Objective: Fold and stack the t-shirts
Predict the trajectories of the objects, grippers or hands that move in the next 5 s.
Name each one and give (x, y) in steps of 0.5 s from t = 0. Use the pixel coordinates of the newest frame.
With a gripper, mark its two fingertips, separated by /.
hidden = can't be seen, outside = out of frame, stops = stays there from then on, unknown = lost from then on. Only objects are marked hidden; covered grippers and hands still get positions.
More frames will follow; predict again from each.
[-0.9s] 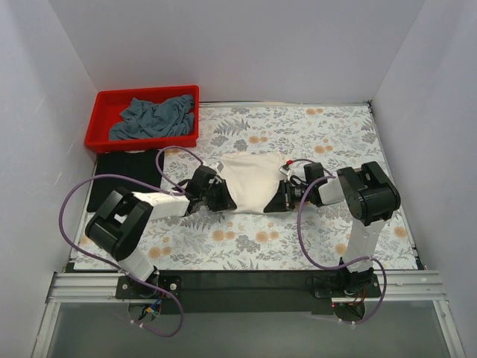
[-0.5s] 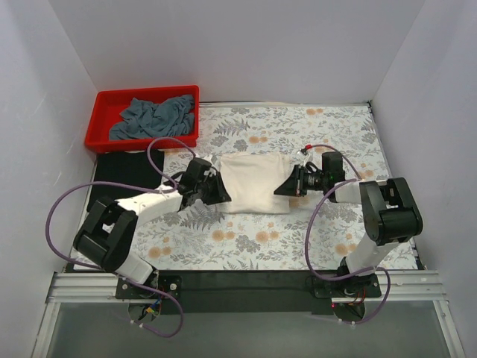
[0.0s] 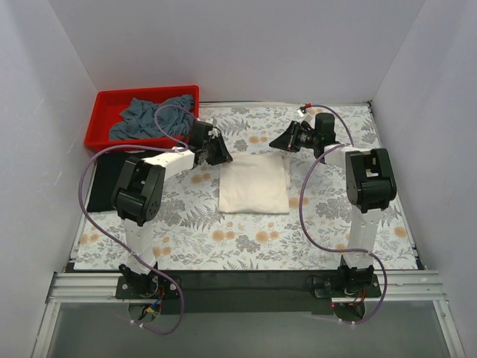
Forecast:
folded white t-shirt: (254, 183) (254, 183) (254, 183) (254, 183) (254, 183) (254, 183) (254, 185) (252, 186) (240, 186) (223, 186) (192, 180)
robot's left gripper: (228, 161)/(233, 159) (228, 165)/(233, 163) (204, 153)/(225, 146) (178, 199)/(201, 187) (174, 220)/(195, 206) (179, 221)/(200, 206) (200, 207)/(216, 188) (215, 197)/(228, 177) (221, 192)/(223, 190) (198, 178)/(201, 177) (166, 164)/(169, 164)
robot's right gripper: (270, 144)/(271, 144) (279, 154)/(280, 155) (273, 149)/(282, 150) (228, 204)/(239, 195) (218, 213)/(227, 204) (225, 206)/(225, 206) (225, 201)/(226, 200) (222, 202)/(223, 202) (220, 204)/(221, 203) (227, 202)/(245, 185) (262, 204)/(283, 187)

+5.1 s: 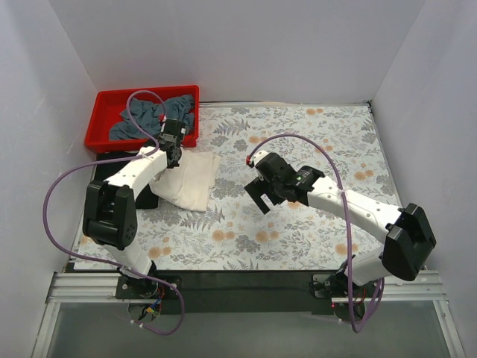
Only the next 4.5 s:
folded white t-shirt: (186, 179) (157, 177) (134, 176) (125, 176) (117, 176) stops
robot's left gripper: (160, 164)/(163, 165) (128, 159)/(131, 159) (100, 160)/(103, 160) (93, 165)/(97, 164) (84, 162)/(87, 162) (84, 171)/(88, 170) (74, 169)/(97, 160) (125, 140)/(151, 125) (99, 178)/(126, 160) (100, 185)/(125, 168)
robot's right gripper: (263, 204)/(284, 187) (265, 202)/(286, 184) (268, 206)/(289, 189) (270, 206)/(290, 188) (270, 207)/(290, 189) (270, 207)/(290, 189) (279, 198)/(302, 183) (325, 166)/(356, 169) (347, 157)/(381, 164) (354, 170)/(389, 175)

